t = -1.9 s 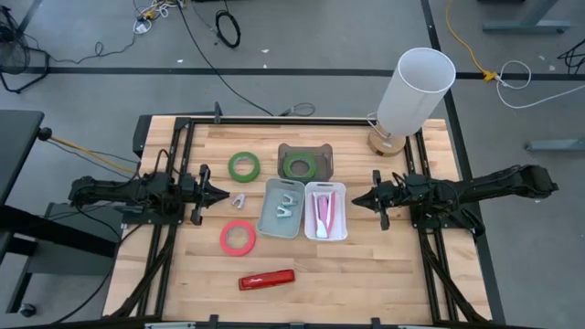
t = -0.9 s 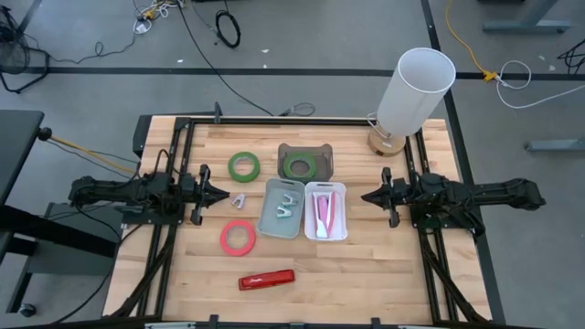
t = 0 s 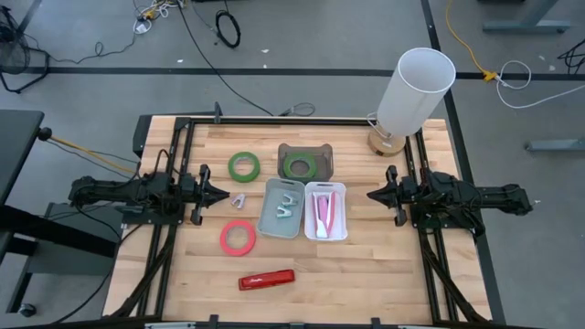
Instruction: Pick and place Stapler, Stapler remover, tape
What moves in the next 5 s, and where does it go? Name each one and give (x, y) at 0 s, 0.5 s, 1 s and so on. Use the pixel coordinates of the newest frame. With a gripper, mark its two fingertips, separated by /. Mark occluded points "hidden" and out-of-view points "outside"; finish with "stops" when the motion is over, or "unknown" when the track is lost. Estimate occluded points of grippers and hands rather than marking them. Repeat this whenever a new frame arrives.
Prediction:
robot's left gripper: (229, 194)/(229, 196) (229, 194)/(229, 196) (229, 194)/(229, 196) (229, 194)/(229, 196) (229, 194)/(229, 196) (229, 194)/(229, 196) (229, 194)/(229, 196) (229, 194)/(229, 196) (228, 193)/(227, 194) (220, 184)/(220, 186) (218, 174)/(218, 176)

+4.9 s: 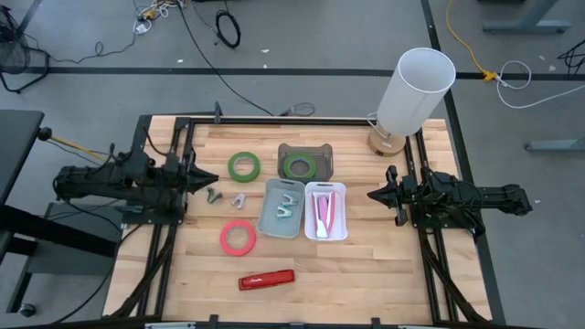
robot's left gripper: (218, 177)/(218, 179) (216, 166)/(216, 168) (215, 156)/(215, 158) (227, 159)/(227, 161) (236, 166)/(236, 168) (243, 161)/(243, 163) (243, 141)/(244, 143) (244, 139)/(244, 140) (241, 138)/(244, 146) (236, 138)/(242, 153) (239, 155)/(242, 170)

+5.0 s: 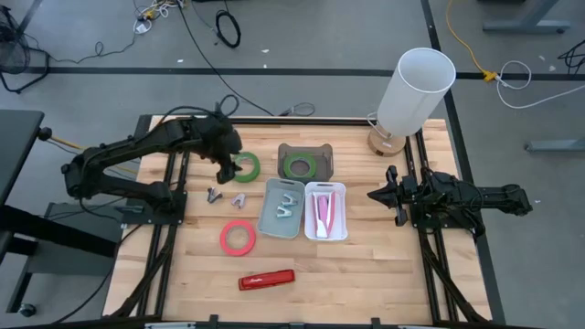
robot's left gripper: (239, 155)/(242, 170) (241, 158)/(242, 173) (240, 164)/(243, 179) (245, 167)/(246, 182) (246, 168)/(247, 182) (245, 173)/(246, 186) (244, 174)/(245, 188) (244, 176)/(245, 185) stops

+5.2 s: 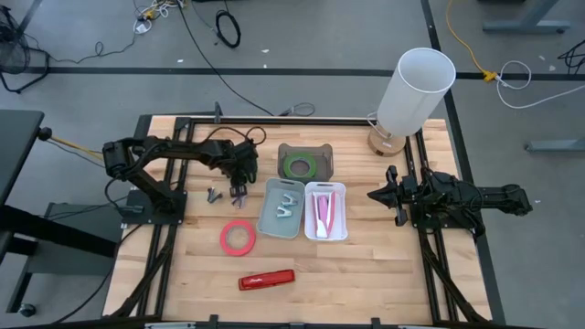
green tape roll: (243, 162) (249, 156) (255, 150) (269, 145) (288, 145) (298, 146) (300, 150) stops
robot's left gripper: (245, 175)/(245, 180) (251, 167)/(251, 172) (256, 157)/(257, 163) (270, 158)/(269, 165) (291, 157)/(290, 164) (299, 157)/(298, 164) (301, 162)/(300, 168) stops

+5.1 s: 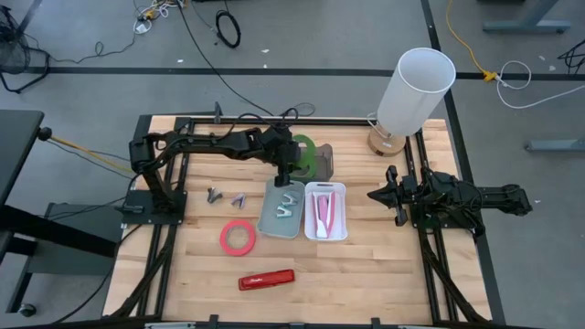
green tape roll: (300, 151) (300, 153) (305, 164) (305, 164) (305, 164) (305, 164) (305, 164) (305, 164) (304, 159) stops

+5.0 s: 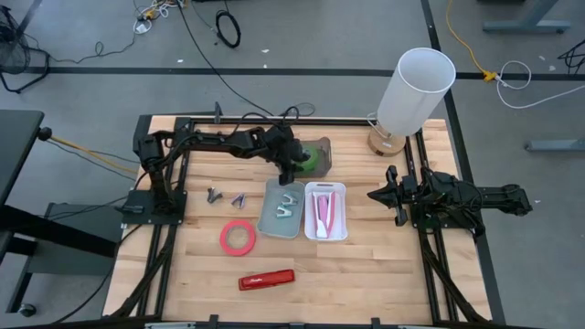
robot's left gripper: (303, 161)/(303, 170) (309, 153)/(309, 166) (304, 154)/(306, 166) (304, 160)/(306, 172) (304, 162)/(306, 170) (304, 164)/(305, 168) (304, 163)/(305, 167) (304, 160)/(305, 164) (301, 156)/(302, 162) (300, 153)/(302, 165) (294, 150)/(296, 162)

